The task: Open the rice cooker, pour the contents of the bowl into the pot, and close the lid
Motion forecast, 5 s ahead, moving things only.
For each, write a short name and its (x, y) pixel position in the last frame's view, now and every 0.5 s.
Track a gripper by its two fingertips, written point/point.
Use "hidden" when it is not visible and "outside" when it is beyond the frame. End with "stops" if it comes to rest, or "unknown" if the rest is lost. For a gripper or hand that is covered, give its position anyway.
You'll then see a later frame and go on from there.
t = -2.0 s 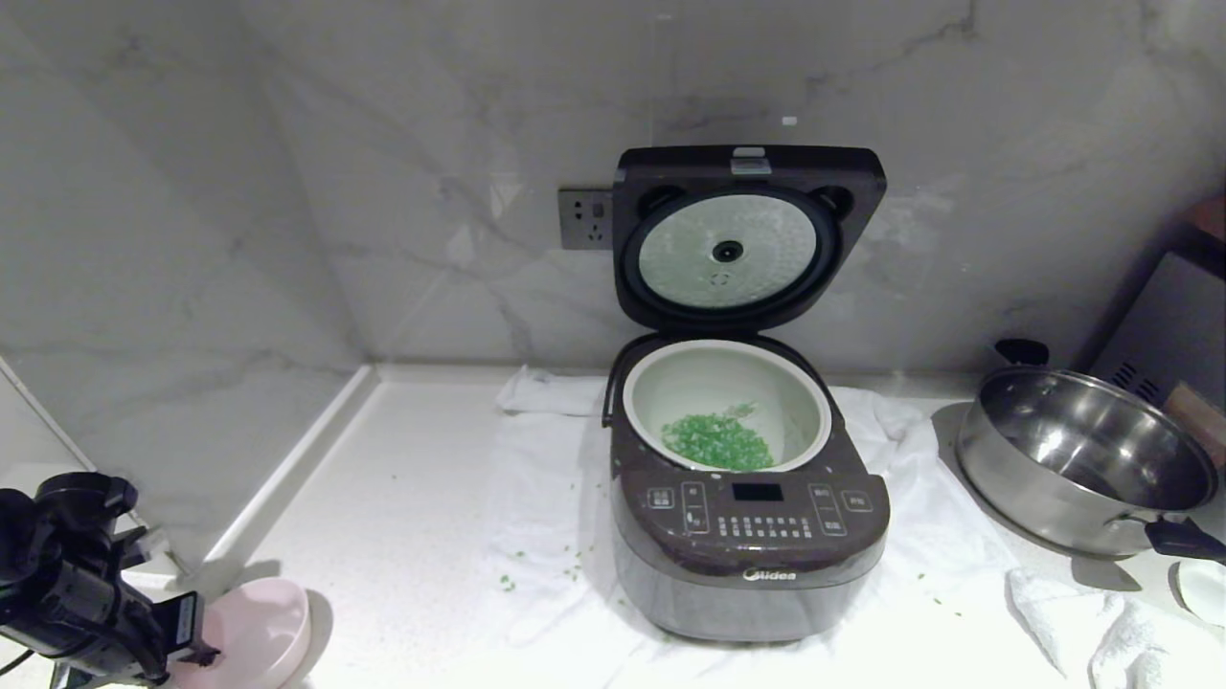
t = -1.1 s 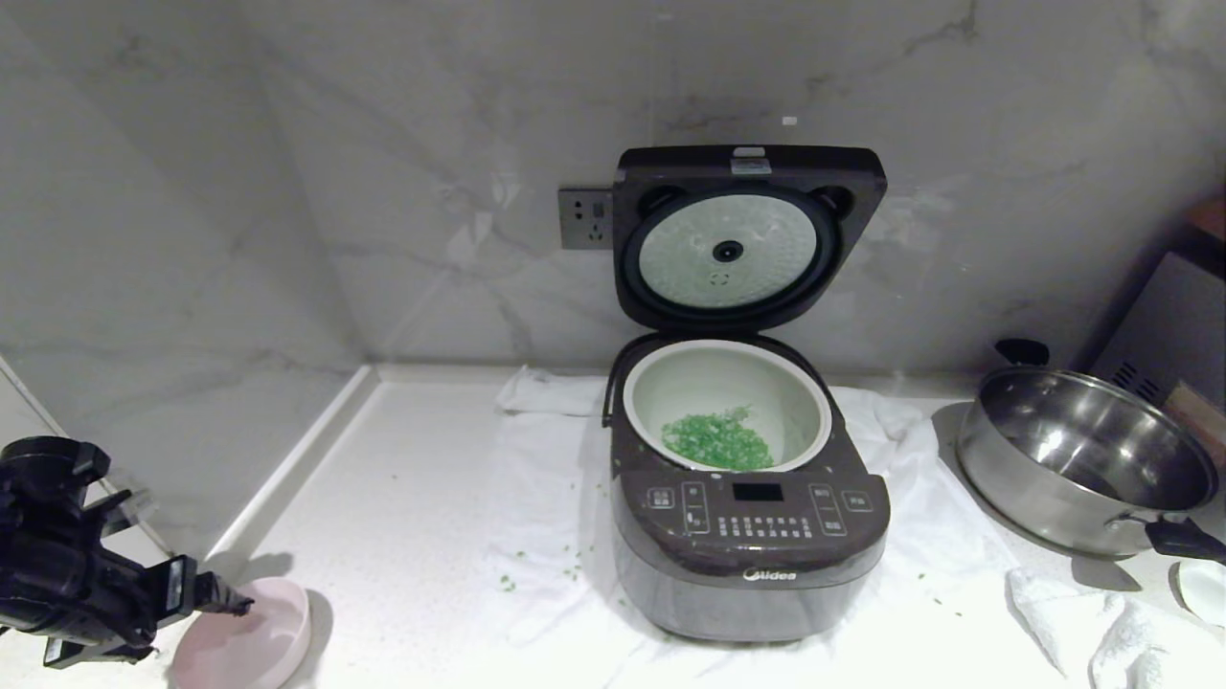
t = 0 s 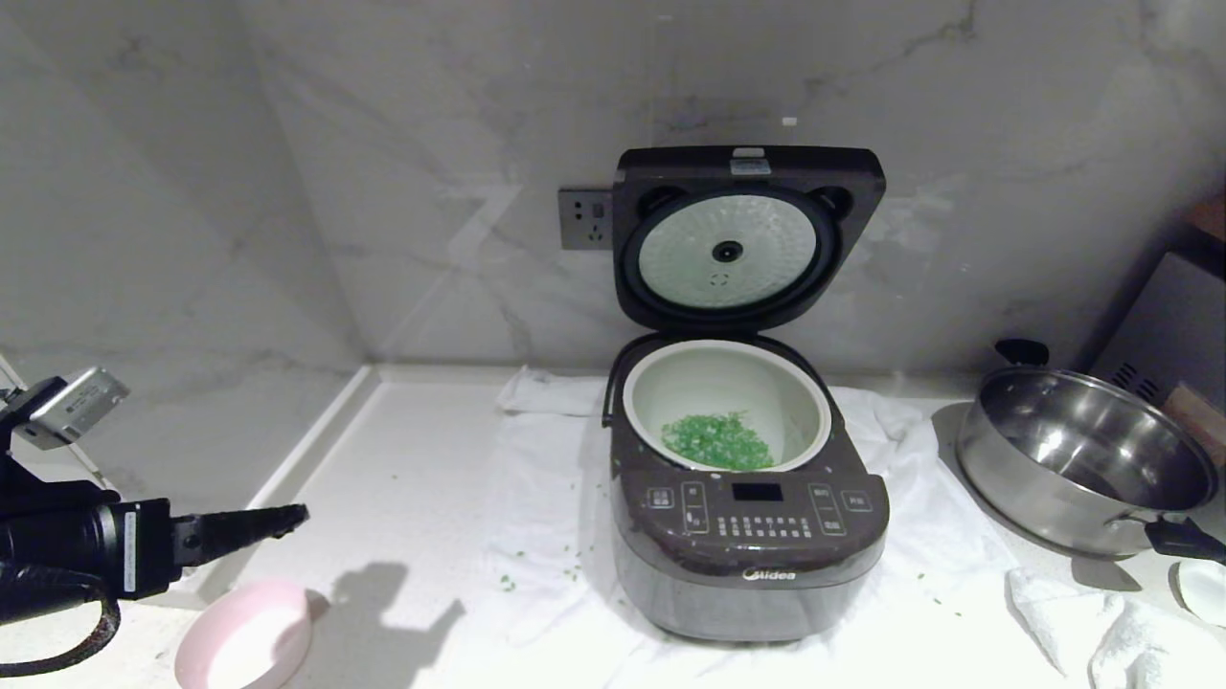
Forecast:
robot's left gripper: (216, 526)/(300, 519) (194, 456)/(284, 486) (152, 426)/(242, 488) (160, 426)/(216, 470) (181, 257)/(184, 259) (353, 143)/(357, 143) (456, 119)/(460, 118) (476, 104)/(480, 103) (418, 157)/(422, 156) (396, 183)/(400, 181) (378, 204)/(381, 203)
robot's right gripper: outside outside outside outside outside outside outside outside (1201, 47)/(1203, 47) (959, 74)/(961, 74) (895, 79)/(896, 79)

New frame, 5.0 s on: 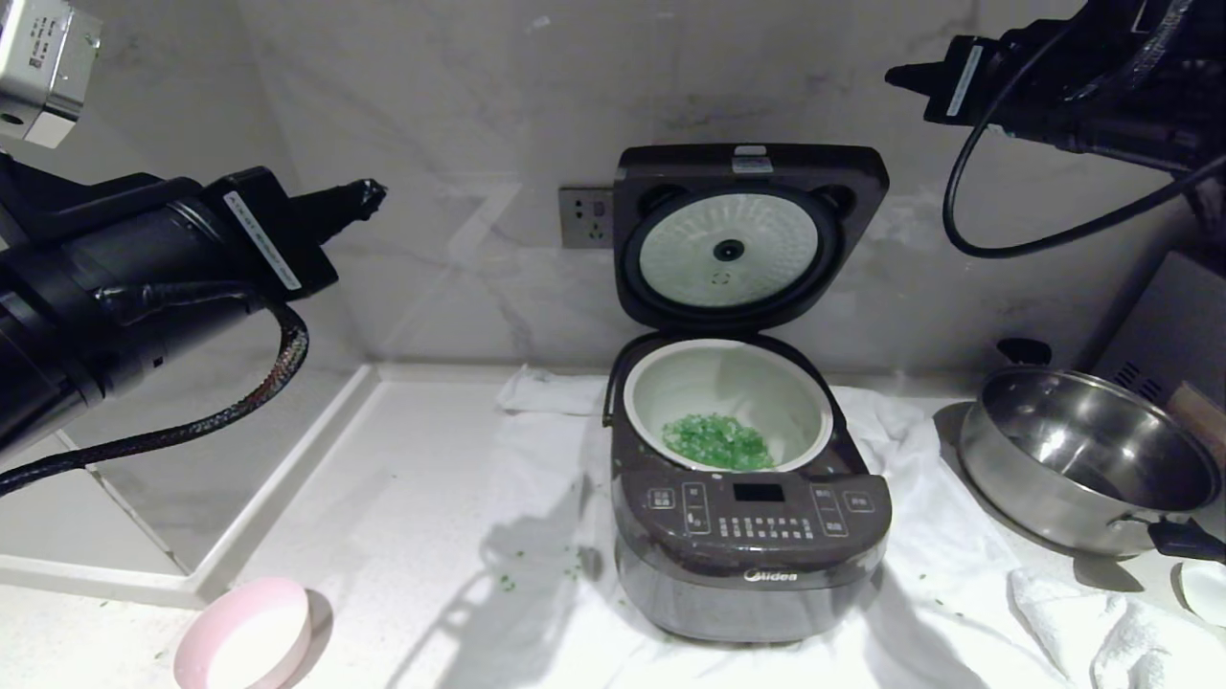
rice cooker lid: (741, 237) (741, 237) (741, 239) (732, 256) (750, 290) (756, 316) (754, 338) (753, 359) (753, 373) (751, 381) (749, 387)
robot's left gripper: (378, 204)/(381, 203) (361, 226)/(364, 225) (355, 227)/(359, 226) (350, 225)/(354, 224) (357, 216)/(360, 215) (431, 194)/(435, 193) (606, 243)/(610, 243) (690, 384)/(694, 385) (703, 373)/(707, 374) (702, 399)/(705, 400) (700, 421)/(704, 422)
robot's right gripper: (895, 79)/(896, 79) (872, 101)/(873, 101) (858, 147)/(859, 147) (837, 198)/(838, 198) (847, 236)/(848, 236) (852, 301)/(853, 301) (861, 336)/(862, 336) (874, 360)/(875, 360) (877, 393)/(879, 393) (881, 417)/(882, 417) (879, 438)/(881, 438)

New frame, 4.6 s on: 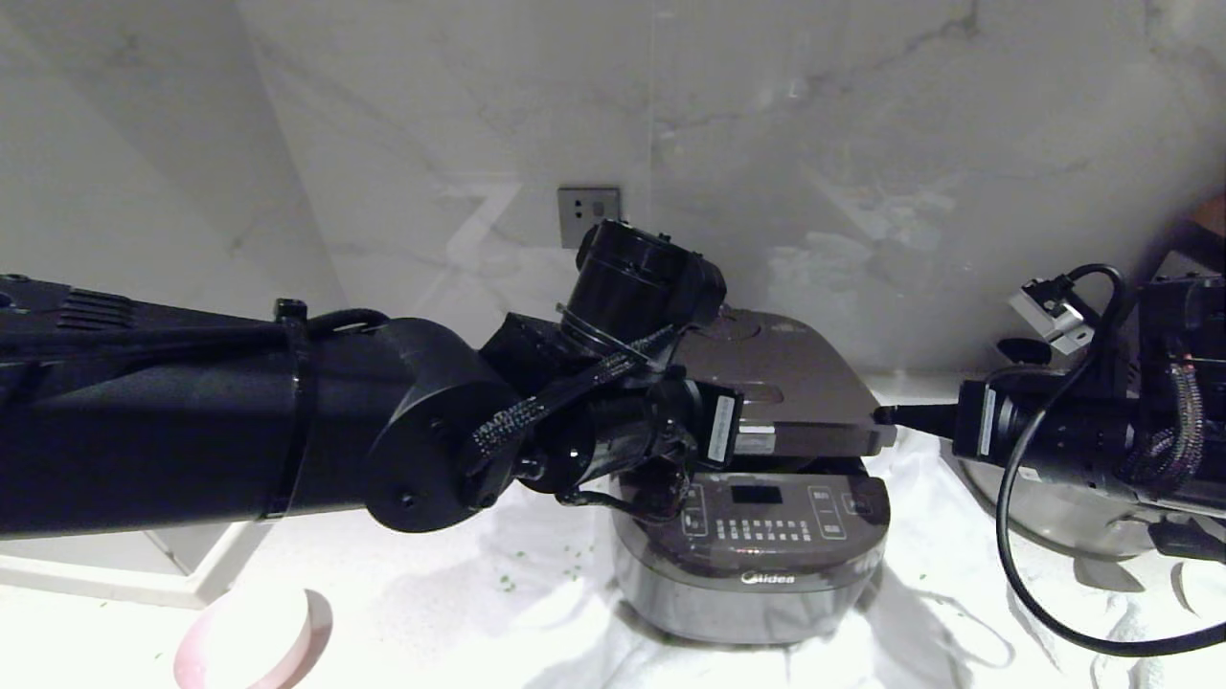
robot's left gripper: (701, 405)/(704, 406) (700, 423)/(703, 424) (696, 438)/(699, 439) (694, 449)/(698, 451) (698, 458)/(702, 459) (698, 470)/(701, 472) (697, 474)/(700, 475) (705, 421)/(709, 422) (693, 448)/(697, 449) (678, 466)/(681, 467) (679, 481)/(683, 482)
robot's right gripper: (881, 420)/(883, 420) (878, 441)/(880, 441) (868, 430)/(869, 431) (851, 439)/(852, 439) (847, 457)/(848, 457) (842, 461)/(843, 461) (842, 462)/(843, 463) (852, 423)/(853, 423) (843, 435)/(844, 435) (825, 459)/(826, 459) (828, 461)/(829, 462)

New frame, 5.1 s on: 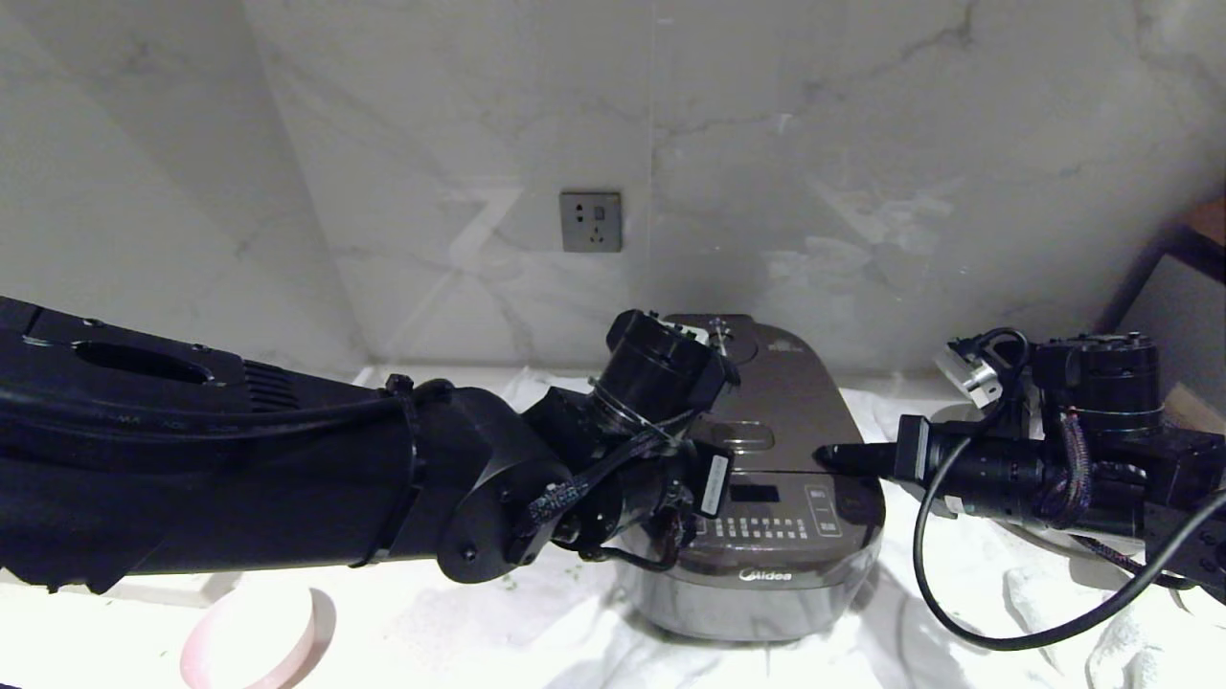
rice cooker lid: (743, 396) (743, 395) (747, 383) (744, 390) (741, 396) (741, 396) (741, 396) (745, 390) (747, 385) (750, 369) (753, 279)
robot's left gripper: (680, 484)/(683, 485) (690, 458)/(693, 459) (685, 395)/(688, 395) (663, 439)/(666, 439) (657, 468)/(660, 469) (661, 481)/(665, 482) (663, 457)/(666, 458) (660, 424)/(664, 425) (654, 408)/(657, 408) (618, 356)/(621, 356) (547, 312)/(551, 312)
robot's right gripper: (828, 460)/(829, 460) (833, 453)/(834, 453) (846, 417)/(847, 417) (845, 441)/(846, 442) (832, 454)/(833, 454) (829, 466)/(830, 466) (838, 454)/(838, 455) (855, 431)/(855, 432) (858, 426)/(859, 426) (871, 398)/(872, 399) (934, 350)/(935, 350)

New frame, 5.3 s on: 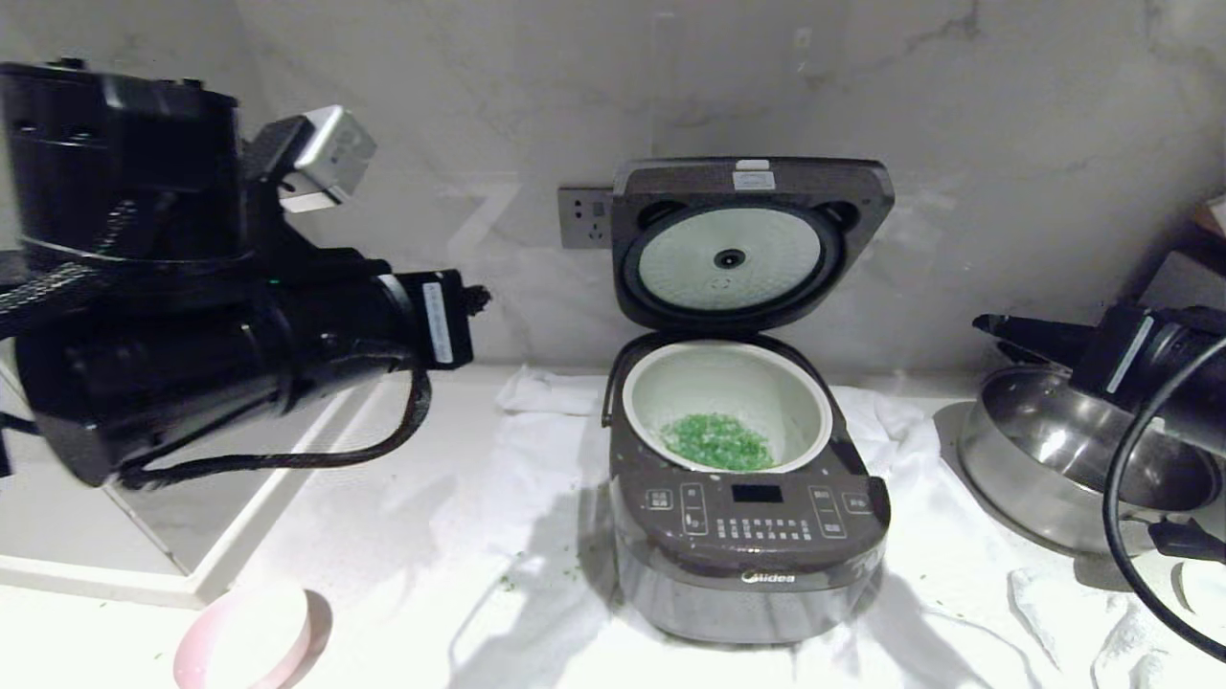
robot's left gripper: (476, 303)/(480, 303) (188, 307)/(192, 307) outside outside outside outside outside outside outside outside outside
robot's right gripper: (979, 328)/(981, 329) (1022, 390)/(1024, 390) (1191, 415)/(1193, 415) outside outside outside outside outside outside outside outside

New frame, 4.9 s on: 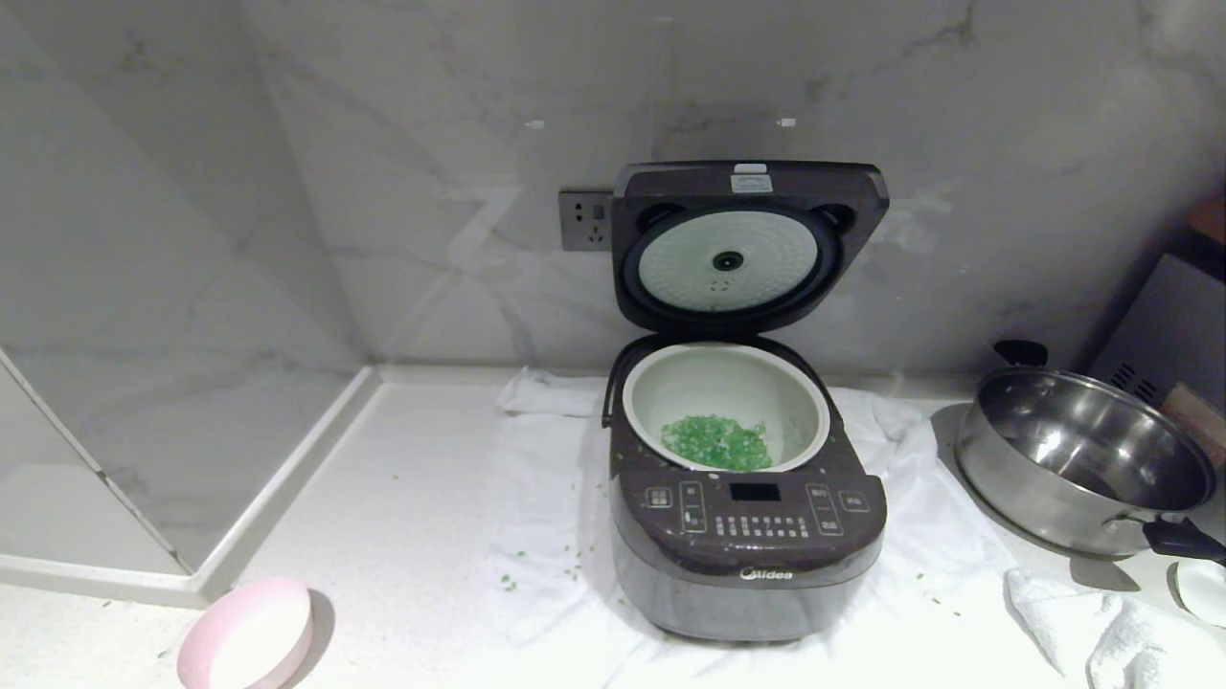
rice cooker lid: (741, 247) (730, 237) (718, 227) (936, 241) (1148, 295) (1221, 338) hidden hidden hidden hidden hidden

